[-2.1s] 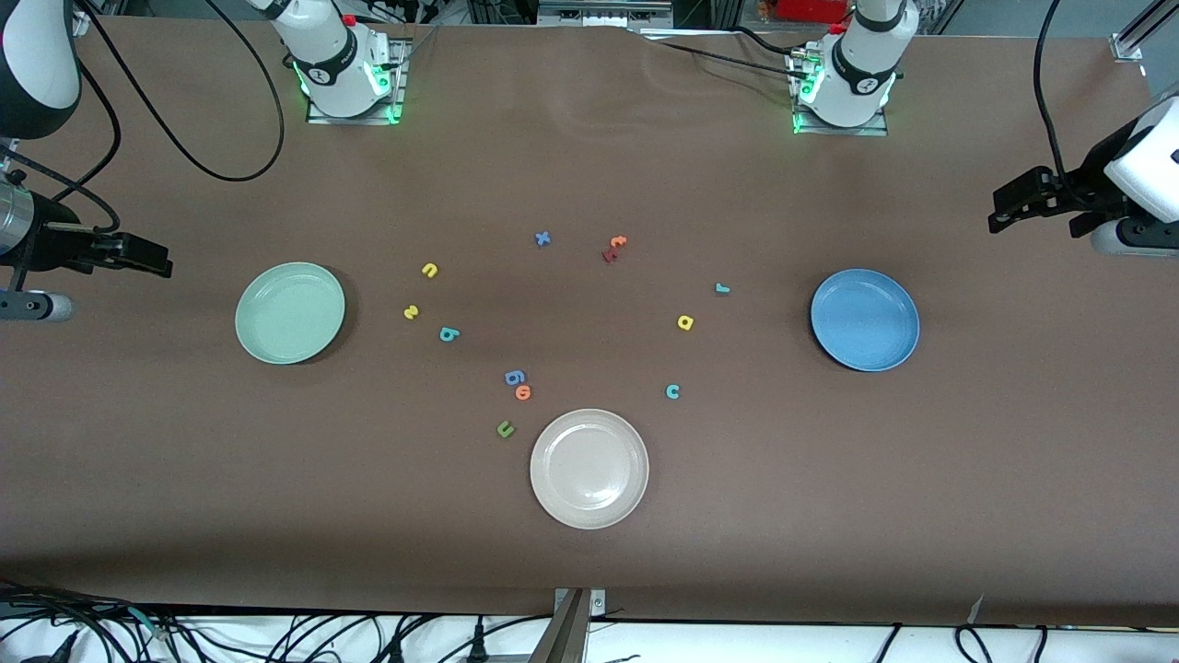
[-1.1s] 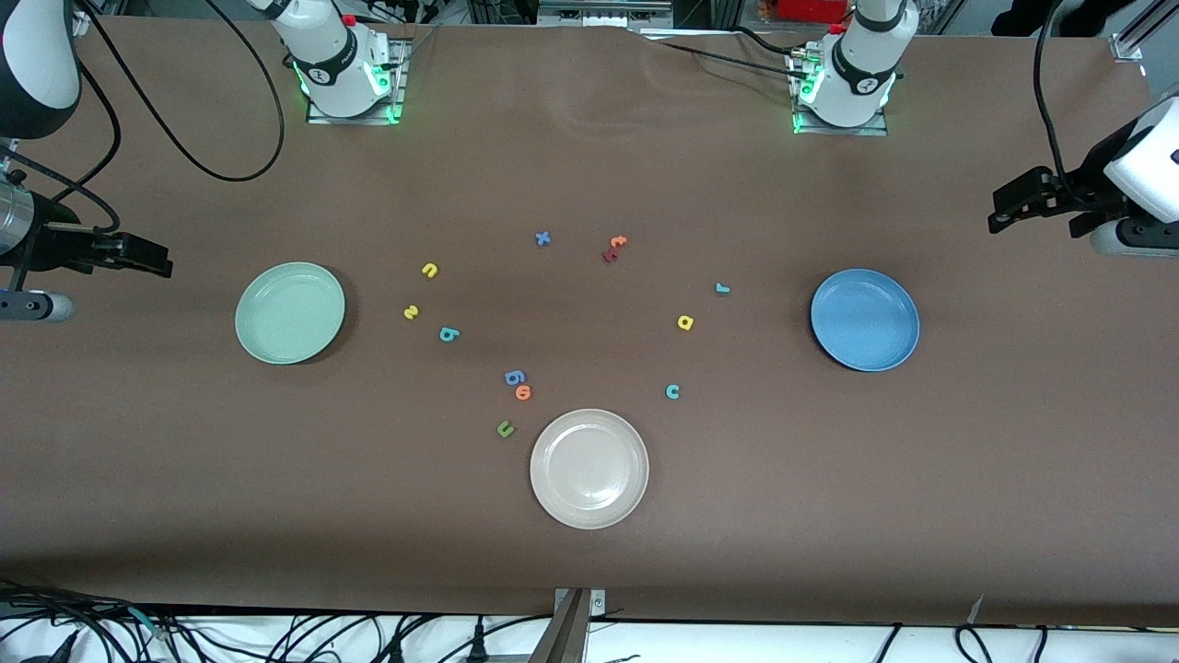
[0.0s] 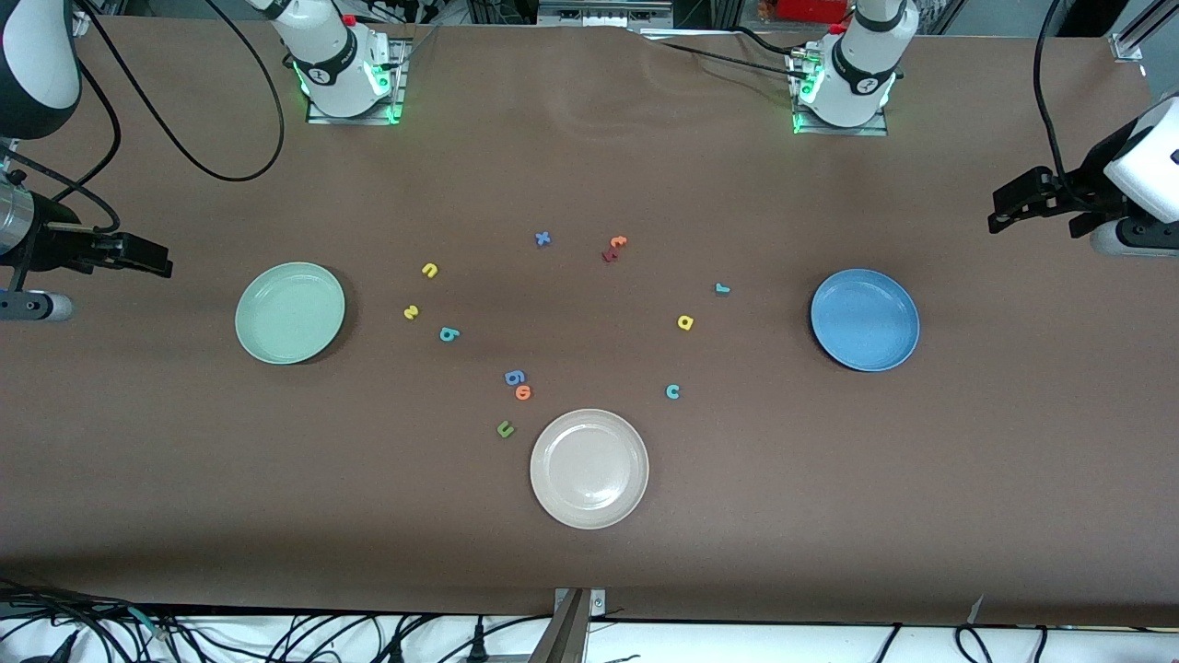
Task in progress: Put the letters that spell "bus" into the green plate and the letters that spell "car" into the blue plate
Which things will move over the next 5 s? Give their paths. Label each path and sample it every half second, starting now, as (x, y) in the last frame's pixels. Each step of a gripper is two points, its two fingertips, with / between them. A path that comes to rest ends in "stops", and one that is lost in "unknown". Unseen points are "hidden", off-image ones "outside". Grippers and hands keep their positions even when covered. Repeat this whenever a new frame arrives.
robot's left gripper: (992, 225)/(1067, 229) (992, 225)/(1067, 229) (992, 225)/(1066, 229) (986, 231)/(1059, 235) (927, 277)/(993, 283) (800, 317)/(858, 326) (715, 351)/(767, 351) (669, 375)/(718, 372) (653, 391)/(701, 386) (649, 387)/(695, 384) (651, 384)/(691, 382)
robot's right gripper: (97, 268)/(168, 271) (112, 268)/(181, 276) (200, 267)/(263, 284) (303, 283)/(356, 307) (360, 276)/(405, 301) (390, 257)/(430, 282) (405, 255)/(441, 281) (410, 257)/(441, 281) (417, 259)/(445, 281) (423, 265)/(444, 281) (428, 269)/(437, 277)

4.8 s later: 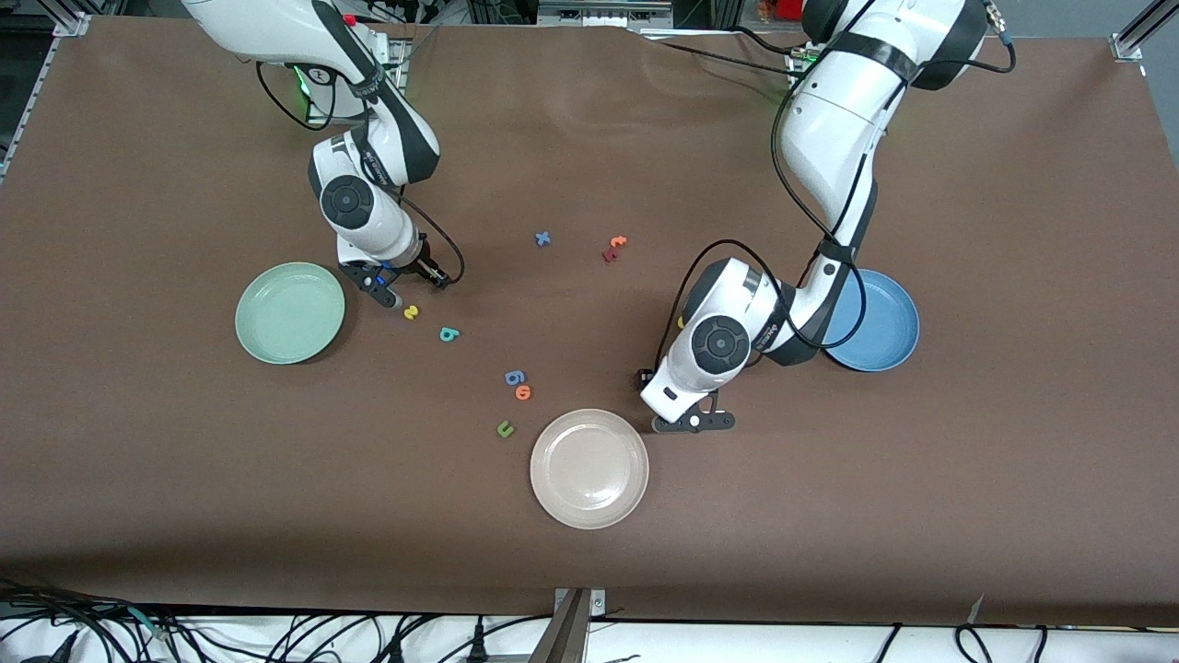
robot's left gripper: (649, 384)/(692, 382) (659, 386)/(684, 385) (665, 387)/(680, 386) (667, 387)/(680, 386) (736, 387)/(749, 387) (792, 364)/(805, 365) (809, 335)/(822, 336) (840, 325)/(853, 327) (847, 315)/(863, 318) (833, 313)/(880, 320) (737, 313)/(785, 321)
robot's right gripper: (427, 268)/(439, 278) (428, 269)/(437, 277) (386, 269)/(397, 277) (307, 283)/(319, 289) (306, 282)/(318, 288) (293, 282)/(328, 297) (339, 285)/(380, 310) (383, 296)/(418, 322) (394, 305)/(423, 328) stops

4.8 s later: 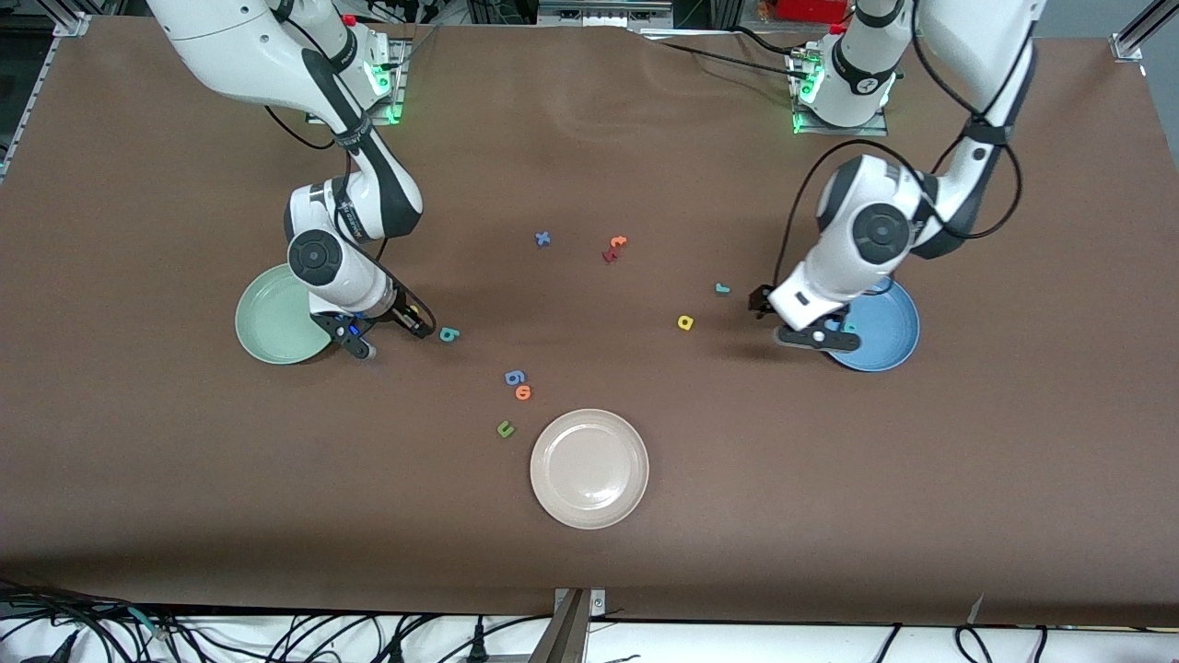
yellow letter s: (411, 311) (411, 311) (413, 311) (376, 309) (333, 308) (288, 302) (277, 299) hidden hidden (276, 298) (276, 298)
robot's left gripper: (762, 313)/(811, 319) (696, 323)/(744, 332) (671, 329)/(717, 339) (664, 322)/(707, 331) (663, 319)/(702, 327) (672, 319)/(697, 324) (676, 320)/(690, 322) (691, 314)/(705, 316) (761, 321)/(777, 324) (825, 307)/(841, 311) (834, 302)/(850, 306)
robot's right gripper: (397, 305)/(423, 327) (399, 306)/(424, 327) (409, 313)/(417, 320) (402, 308)/(411, 315) (324, 311)/(335, 317) (281, 308)/(292, 311) (268, 300)/(282, 303) (264, 301)/(308, 315) (352, 305)/(394, 328) (418, 317)/(454, 342) (434, 321)/(469, 344)

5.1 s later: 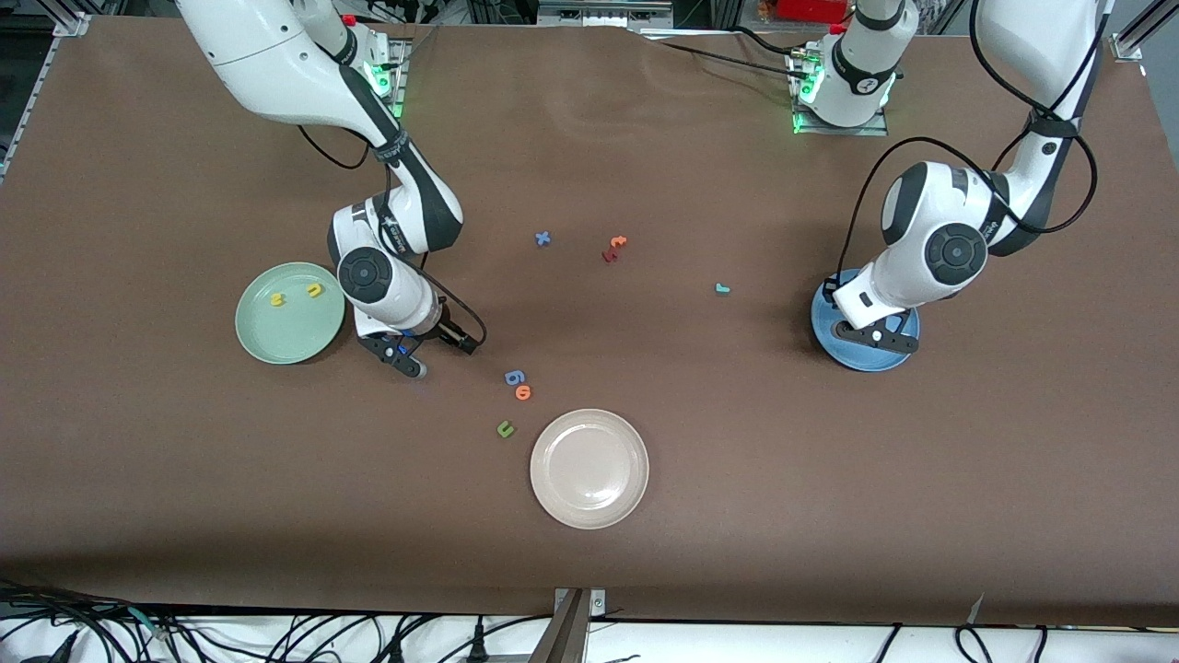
robot's left gripper: (836, 303)/(851, 307) (846, 308)/(861, 312) (836, 307)/(880, 317) (761, 295)/(809, 306) (711, 289)/(758, 297) (698, 293)/(744, 299) (694, 284)/(738, 289) (697, 282)/(737, 287) (706, 284)/(728, 287) stops
robot's right gripper: (434, 322)/(468, 344) (440, 326)/(464, 342) (446, 330)/(458, 339) (446, 331)/(458, 338) (440, 328)/(452, 336) (363, 316)/(378, 324) (287, 305)/(303, 311) (280, 307)/(295, 312) (256, 307)/(302, 321) (201, 286)/(256, 301) (131, 265)/(195, 282)

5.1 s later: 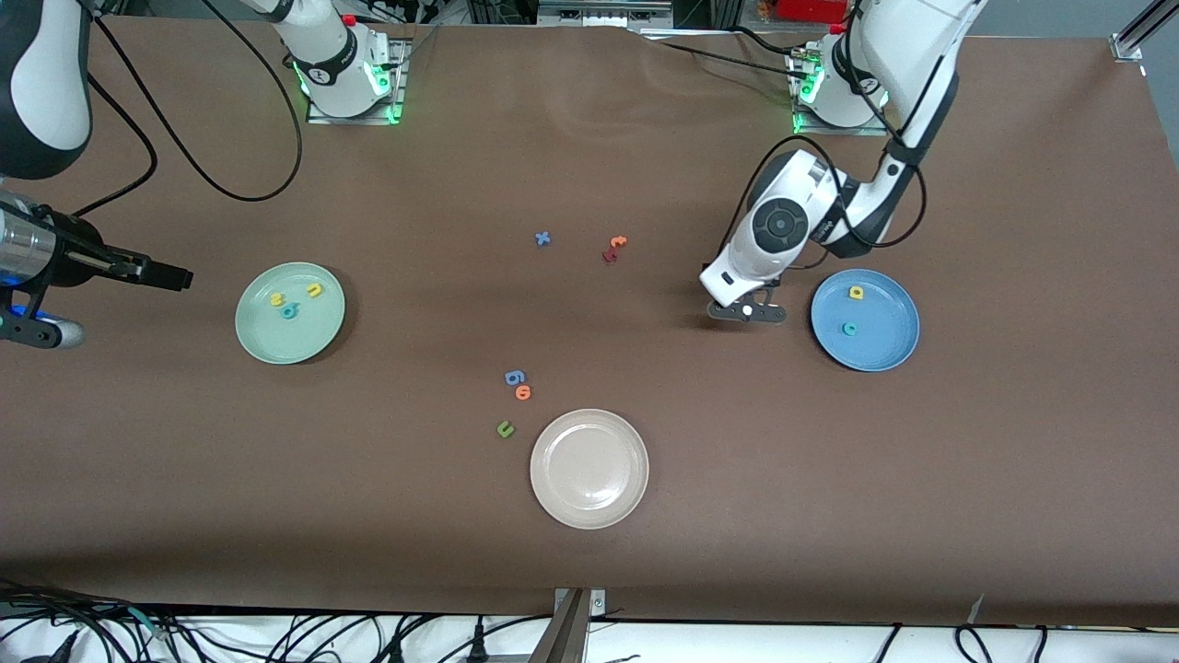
robot's left gripper: (726, 285)/(740, 287) (816, 306)/(831, 309) (862, 312)/(878, 315) (897, 311)/(949, 315) (996, 292)/(1066, 287) (1034, 263)/(1114, 256) (1047, 221)/(1125, 214) (1013, 222)/(1089, 221) stops

